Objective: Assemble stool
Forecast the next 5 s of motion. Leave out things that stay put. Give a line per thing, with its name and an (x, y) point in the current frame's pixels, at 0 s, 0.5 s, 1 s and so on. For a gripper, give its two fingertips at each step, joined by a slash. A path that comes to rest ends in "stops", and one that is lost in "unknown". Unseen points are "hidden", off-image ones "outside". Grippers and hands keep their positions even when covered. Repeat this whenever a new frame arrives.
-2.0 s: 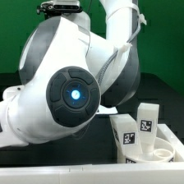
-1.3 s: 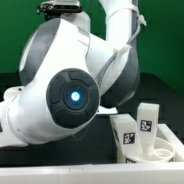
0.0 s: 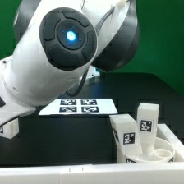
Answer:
white stool leg: (3, 129) hidden hidden hidden hidden hidden hidden hidden hidden (5, 122) (4, 119)
gripper: outside/(19, 102) (7, 127)/(33, 112) (8, 129)/(33, 114) (0, 133)/(24, 119) (1, 133)/(25, 120) (2, 132)/(25, 118) (3, 132)/(26, 118) (3, 133)/(26, 119) (16, 134)/(32, 122) (14, 136)/(27, 124) (17, 133)/(30, 121)

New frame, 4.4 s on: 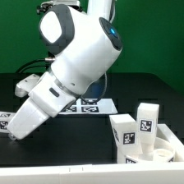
white stool leg: (5, 123) (5, 120) (4, 117) (3, 117) (1, 119) hidden hidden hidden hidden (15, 97) (21, 85)
gripper: (14, 136)/(27, 124) (17, 135)/(29, 122) (2, 122)/(17, 110) outside/(13, 112) outside/(8, 115) outside/(12, 114) outside/(3, 112) outside (10, 116)/(17, 108) (10, 105)/(17, 98) (30, 79)/(40, 74)

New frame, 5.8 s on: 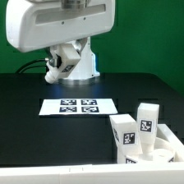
white stool leg: (63, 63) (59, 66) (87, 60) (108, 67) (130, 75) (150, 83) (163, 94) (152, 99) (156, 103) (159, 110) (163, 120)
gripper: (56, 64)/(69, 59) (54, 66)/(69, 62) (76, 59)/(92, 54) (85, 63)/(103, 58) (108, 71)/(127, 64) (145, 81)/(166, 76) (156, 91)/(177, 86) (141, 93)/(162, 90) (149, 102)/(170, 97) (144, 105)/(165, 102) (156, 119)/(176, 115)

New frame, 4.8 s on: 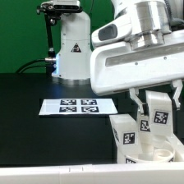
white stool leg: (160, 117) (167, 125) (160, 126) (153, 126) (149, 127) (148, 130) (147, 132) (142, 133) (138, 133) stops
white stool leg: (126, 136) (127, 136) (121, 135) (115, 134) (112, 133) (112, 133) (113, 132) (110, 132) (106, 131) stops
white stool leg: (147, 126) (148, 126) (145, 127) (142, 127) (141, 127) (142, 127) (144, 127) (142, 127) (139, 127) stops
round white stool seat: (146, 155) (146, 155) (141, 155) (137, 155) (134, 154) (135, 154) (135, 154) (132, 153) (129, 153) stops
gripper: (150, 115)/(171, 112) (157, 122)/(177, 119) (150, 122)/(171, 120) (144, 123)/(164, 120) (139, 123)/(159, 121) (136, 129)/(156, 127) (138, 131)/(158, 129) (129, 132)/(167, 128) (118, 110)/(161, 104) (119, 101)/(162, 94) (118, 112)/(158, 106)

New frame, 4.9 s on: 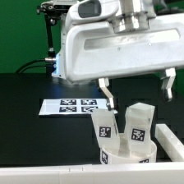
white stool leg: (138, 133) (138, 133) (138, 133) (138, 133) (138, 133) (138, 135) (142, 135) (148, 135) (154, 135) (160, 135) (162, 135)
white stool leg: (106, 131) (106, 131) (106, 131) (106, 131) (106, 131) (107, 132) (112, 131) (119, 130) (122, 132) (124, 134) (124, 133)
white stool leg: (139, 127) (139, 127) (139, 127) (139, 127) (139, 127) (145, 128) (152, 128) (159, 129) (156, 128) (152, 126) (151, 126)
round white stool seat: (129, 153) (129, 153) (129, 153) (129, 153) (129, 153) (129, 154) (134, 153) (142, 153) (144, 154) stops
gripper: (119, 108)/(161, 102) (118, 115)/(151, 110) (140, 116)/(164, 106) (138, 124)/(146, 112) (134, 135)/(140, 121) (133, 132)/(140, 125) (134, 132)/(153, 129) (141, 130)/(162, 129) (154, 128)/(171, 131) (158, 127)/(170, 132) (157, 125)/(175, 132)

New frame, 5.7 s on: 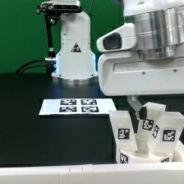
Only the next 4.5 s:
white stool leg: (124, 133) (124, 133) (123, 133) (121, 133) (121, 134) (124, 135) (126, 136) (128, 137) (130, 136) (132, 135)
white stool leg: (150, 125) (150, 125) (149, 125) (145, 125) (144, 125) (146, 125) (147, 126) (146, 126) (146, 125) (146, 124)
gripper: (148, 119)/outside (151, 121)/outside (162, 122)/(178, 111) (168, 129)/(165, 116) (161, 134)/(160, 125) (157, 133)/(166, 127) (155, 132)/(173, 130) (156, 131)/(177, 133) (157, 130)/(176, 133) (169, 127)/(179, 134)

